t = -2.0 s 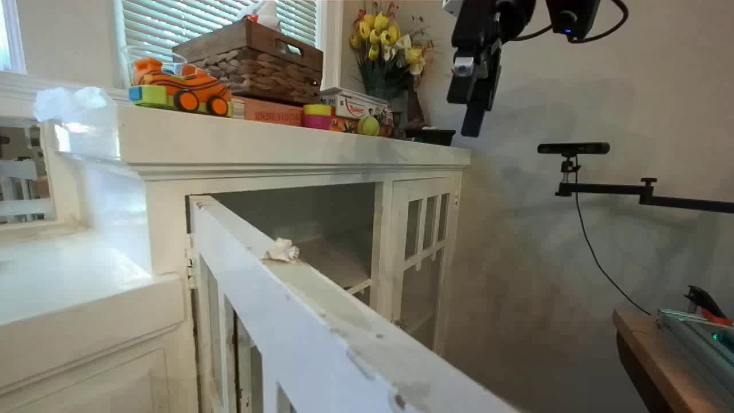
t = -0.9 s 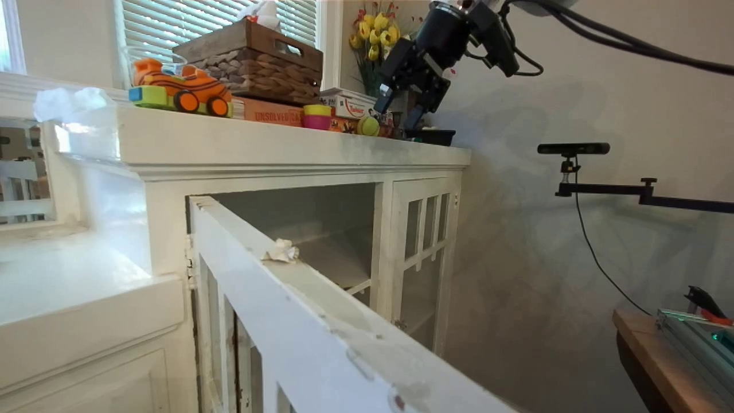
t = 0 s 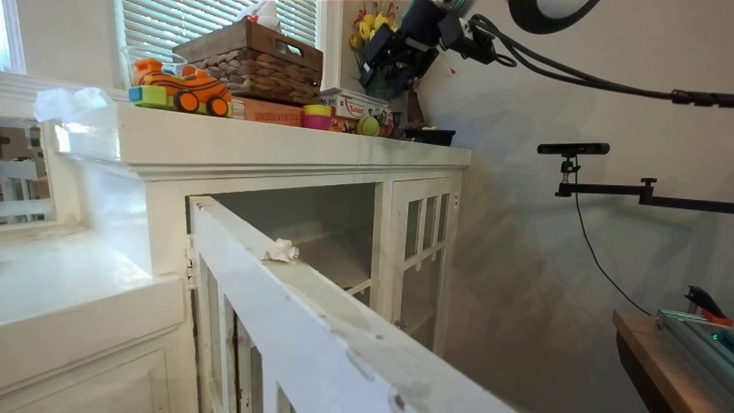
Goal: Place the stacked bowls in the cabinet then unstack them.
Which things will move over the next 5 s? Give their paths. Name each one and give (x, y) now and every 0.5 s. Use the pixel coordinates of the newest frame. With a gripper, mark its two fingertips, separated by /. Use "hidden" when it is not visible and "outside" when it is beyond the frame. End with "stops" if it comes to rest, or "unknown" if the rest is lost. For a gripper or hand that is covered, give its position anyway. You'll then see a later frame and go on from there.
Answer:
pink bowl: (317, 122) (317, 122) (317, 122) (317, 122) (317, 122) (317, 122) (317, 122) (317, 122) (316, 121) (315, 117) (331, 105)
yellow-green bowl: (318, 114) (318, 114) (318, 114) (318, 114) (318, 114) (318, 114) (319, 114) (319, 114) (320, 112) (320, 107) (335, 93)
gripper: (394, 90)/(364, 84) (389, 97)/(358, 91) (377, 99)/(347, 92) (363, 98)/(333, 91) (354, 108)/(323, 102) (342, 116)/(312, 110) (335, 120)/(304, 114) (324, 122)/(301, 118) (321, 122)/(300, 118) (322, 117)/(300, 110) (340, 104)/(317, 97)

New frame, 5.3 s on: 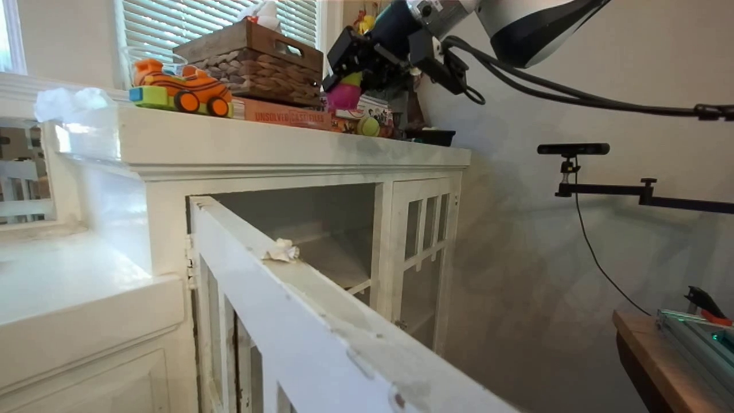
pink bowl: (343, 96) (359, 110) (375, 124) (388, 138) (392, 147) (395, 160) (400, 184) (401, 209) (398, 231) (394, 240) (386, 245)
yellow-green bowl: (346, 84) (362, 97) (377, 111) (389, 125) (392, 134) (394, 148) (398, 173) (398, 200) (395, 223) (392, 233) (384, 238)
gripper: (348, 97)/(325, 87) (367, 111)/(346, 102) (378, 121)/(359, 112) (392, 142)/(374, 137) (392, 144)/(374, 139) (395, 156)/(378, 155) (402, 181)/(385, 183) (403, 205)/(385, 209) (400, 226)/(383, 231) (398, 233)/(379, 238) (399, 235)/(381, 241)

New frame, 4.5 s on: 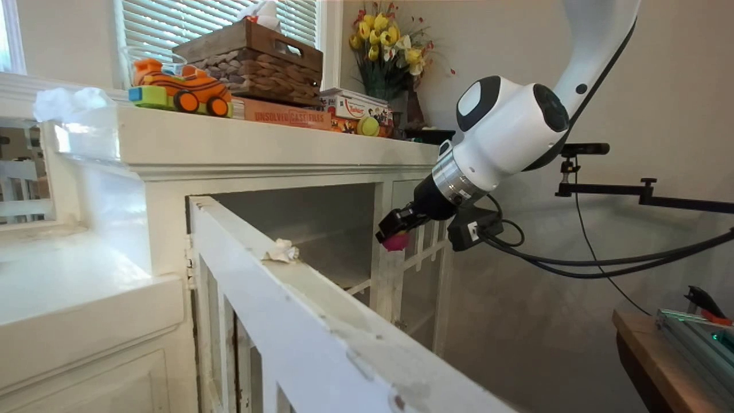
pink bowl: (395, 240) (386, 244) (378, 249) (368, 255) (356, 264) (353, 265) (341, 270) (327, 276) hidden hidden hidden
yellow-green bowl: (392, 233) (384, 237) (377, 242) (367, 248) (355, 256) (352, 257) hidden hidden hidden hidden hidden
gripper: (398, 233)/(379, 238) (399, 234)/(381, 240) (391, 242)/(371, 245) (375, 247)/(354, 249) (362, 257)/(341, 259) (362, 257)/(341, 260) (349, 263)/(328, 265) (336, 271)/(314, 271) (326, 276)/(304, 277) (310, 279)/(287, 281) (306, 284)/(283, 286)

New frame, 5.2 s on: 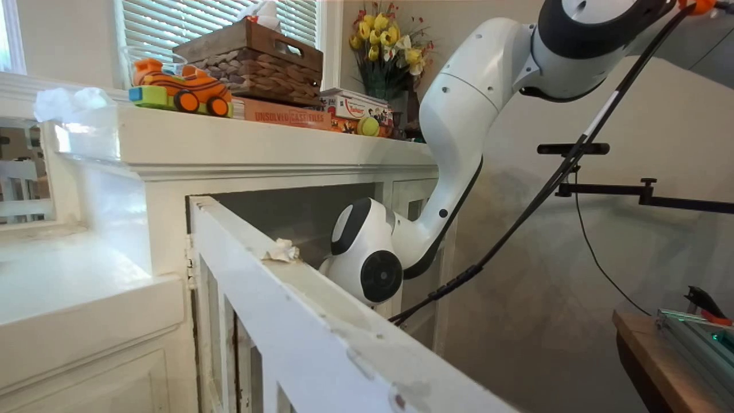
yellow-green bowl: hidden hidden hidden hidden hidden hidden (307, 255) (319, 261) (326, 264) (325, 264) hidden
gripper: (307, 284)/(284, 286) (314, 284)/(279, 287) (308, 281)/(278, 284) (301, 279)/(278, 280) (297, 270)/(274, 271) (298, 250)/(276, 250) (317, 250)/(295, 250) (337, 258)/(317, 258) (341, 260)/(321, 260) (341, 261)/(320, 260) (342, 269)/(322, 269)

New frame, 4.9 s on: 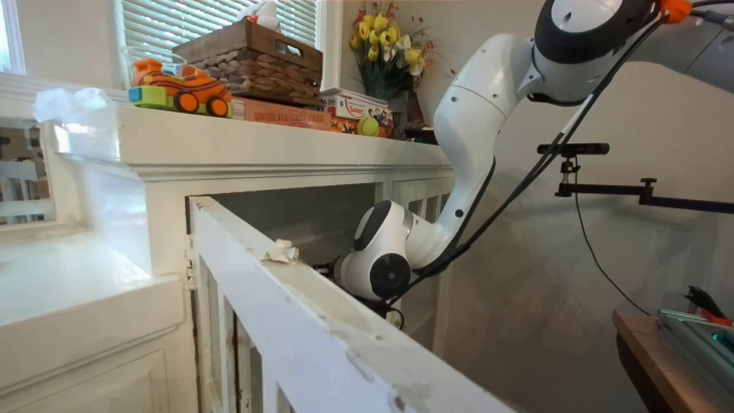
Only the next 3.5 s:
gripper: (342, 268)/(322, 268) (340, 269)/(319, 269) (340, 267)/(311, 268) (339, 266)/(308, 265) (338, 256)/(306, 255) (346, 249)/(312, 251) (360, 254)/(327, 259) (385, 253)/(355, 262)

